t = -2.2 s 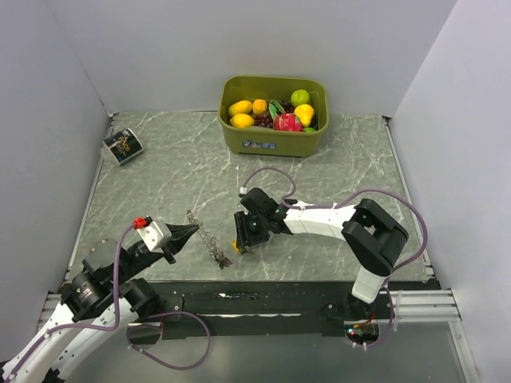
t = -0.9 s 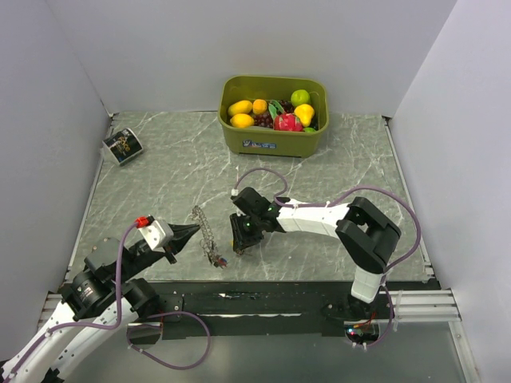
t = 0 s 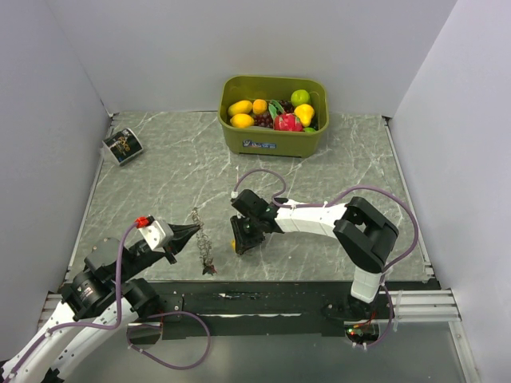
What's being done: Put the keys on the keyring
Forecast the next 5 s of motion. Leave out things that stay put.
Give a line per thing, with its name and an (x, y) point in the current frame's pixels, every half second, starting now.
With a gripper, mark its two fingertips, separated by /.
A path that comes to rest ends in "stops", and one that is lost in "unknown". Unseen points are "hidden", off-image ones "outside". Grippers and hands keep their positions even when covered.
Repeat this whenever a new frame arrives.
large metal keyring with tagged keys: (202, 238) (204, 231) (203, 234) (202, 236) (200, 234) (203, 231) (215, 237) (225, 242) (231, 247) (237, 252) (241, 257)
key with yellow tag: (236, 247) (236, 247) (237, 248) (237, 248) (236, 247) (236, 246) (250, 247) (267, 241) (268, 246) (260, 253) (250, 257)
robot's left gripper: (199, 225)/(199, 225) (199, 225)/(199, 225) (199, 225)/(199, 225) (199, 226)/(199, 226) (199, 226)/(199, 226) (200, 226)/(200, 226) (211, 233)/(211, 233) (223, 233)/(223, 233) (231, 240)/(231, 240) (236, 251)/(236, 251) (238, 251)/(238, 251)
robot's right gripper: (237, 251)/(243, 250) (236, 250)/(239, 249) (234, 249)/(241, 247) (235, 248)/(241, 247) (238, 252)/(243, 250) (240, 251)/(240, 251) (246, 243)/(246, 243) (268, 231)/(268, 231) (270, 237)/(270, 237) (260, 250)/(260, 250) (248, 251)/(248, 251)

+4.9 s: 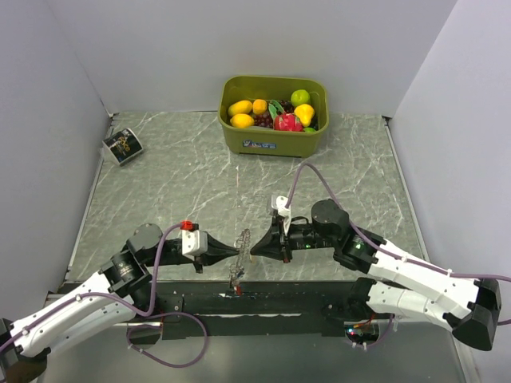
large metal keyring with tagged keys: (241, 258) (241, 256) (238, 254) (237, 254) (237, 254) (239, 253) (240, 254) (244, 257) (249, 259) (247, 260) (251, 261)
robot's left gripper: (238, 251)/(238, 251) (238, 250)/(238, 250) (237, 249)/(237, 249) (235, 248)/(235, 248) (235, 248)/(235, 248) (238, 247)/(238, 247) (238, 249)/(238, 249) (246, 253)/(246, 253) (247, 255)/(247, 255) (245, 249)/(245, 258) (251, 237)/(251, 251)
robot's right gripper: (250, 251)/(250, 251) (242, 250)/(242, 250) (241, 245)/(241, 245) (243, 245)/(243, 245) (242, 247)/(242, 247) (246, 249)/(248, 243) (254, 259)/(261, 229) (250, 261)/(249, 245) (247, 254)/(247, 253) (248, 253)/(248, 253) (252, 254)/(252, 254)

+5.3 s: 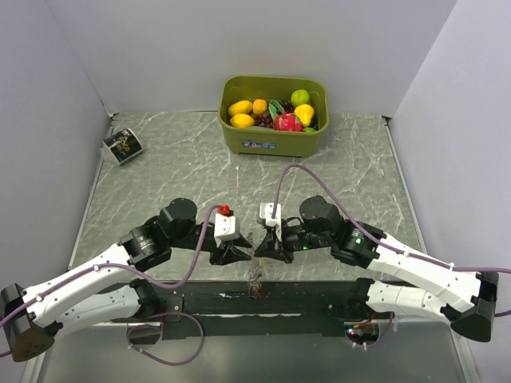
large metal keyring with tagged keys: (254, 262) (254, 260) (255, 259) (249, 255) (248, 256) (249, 257) (248, 259) (244, 260) (246, 257) (248, 260) (250, 262)
key with yellow tag: (261, 263) (259, 263) (259, 261) (253, 258) (252, 260) (251, 262) (249, 262) (247, 262) (250, 262) stops
robot's left gripper: (251, 247)/(251, 258) (254, 253)/(254, 255) (253, 253)/(253, 253) (247, 250)/(247, 250) (246, 252)/(246, 252) stops
robot's right gripper: (254, 253)/(254, 253) (255, 253)/(255, 253) (254, 252)/(256, 242) (258, 252)/(262, 235) (257, 258)/(259, 244) (252, 258)/(253, 248) (250, 254)/(250, 254) (253, 255)/(254, 244) (254, 254)/(255, 243) (250, 259)/(250, 248) (247, 253)/(247, 253)

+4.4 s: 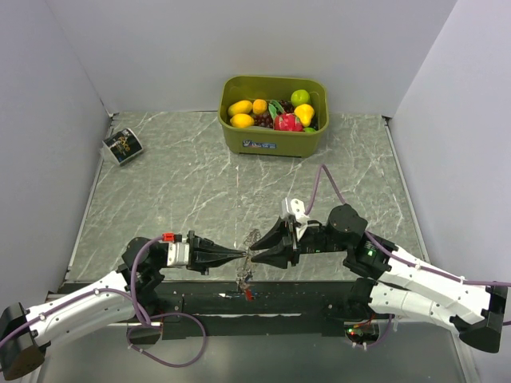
key with yellow tag: (250, 261) (252, 261) (255, 262) (259, 263) (262, 263) (262, 264) (261, 266) (260, 263) (258, 261) stops
robot's left gripper: (245, 254)/(245, 254) (246, 255)/(246, 255) (247, 248)/(247, 254) (255, 241)/(255, 255) (257, 250)/(256, 260) (258, 256)/(258, 256) (255, 258)/(255, 258) (253, 251)/(253, 251) (252, 250)/(252, 250) (249, 252)/(249, 252) (247, 252)/(247, 252)
robot's right gripper: (250, 258)/(250, 248) (247, 253)/(247, 253) (251, 252)/(251, 252) (255, 255)/(255, 255) (255, 255)/(255, 255) (258, 254)/(258, 254) (260, 251)/(261, 243) (260, 256)/(260, 248) (258, 254)/(258, 254) (257, 255)/(257, 254) (263, 265)/(265, 240)

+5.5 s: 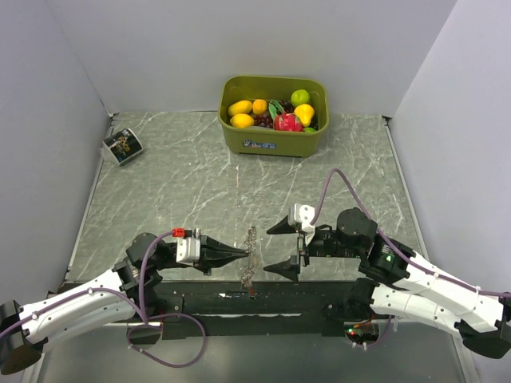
large metal keyring with tagged keys: (250, 257) (249, 257) (252, 255) (270, 241) (294, 224) (283, 246) (282, 241) (283, 235) stops
key with yellow tag: (253, 260) (253, 261) (256, 257) (277, 241) (298, 229) (275, 258) (275, 250) (274, 240) (266, 242) stops
robot's left gripper: (248, 253)/(248, 253) (248, 253)/(248, 253) (251, 249)/(251, 249) (276, 233)/(276, 233) (295, 221)/(295, 221) (265, 261)/(265, 261) (271, 248)/(271, 248) (268, 218)/(276, 235) (262, 208)/(274, 231) (256, 211)/(269, 233) (220, 208)/(239, 224)
robot's right gripper: (263, 267)/(266, 233) (259, 265)/(262, 231) (259, 261)/(264, 227) (267, 254)/(276, 221) (284, 242)/(299, 211) (281, 242)/(296, 213) (277, 242)/(292, 214) (277, 243)/(291, 215) (276, 245)/(290, 217) (274, 245)/(290, 219) (270, 242)/(289, 220)

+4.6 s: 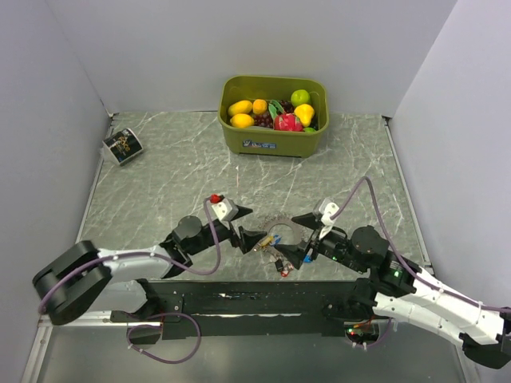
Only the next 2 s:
robot's left gripper: (252, 211)/(266, 232) (215, 208)/(235, 221) (191, 213)/(213, 216) (173, 210)/(195, 202) (173, 208)/(197, 201)
robot's right gripper: (274, 244)/(290, 219) (270, 241)/(288, 220) (288, 222)/(308, 213) (306, 210)/(324, 209) (308, 209)/(326, 206)

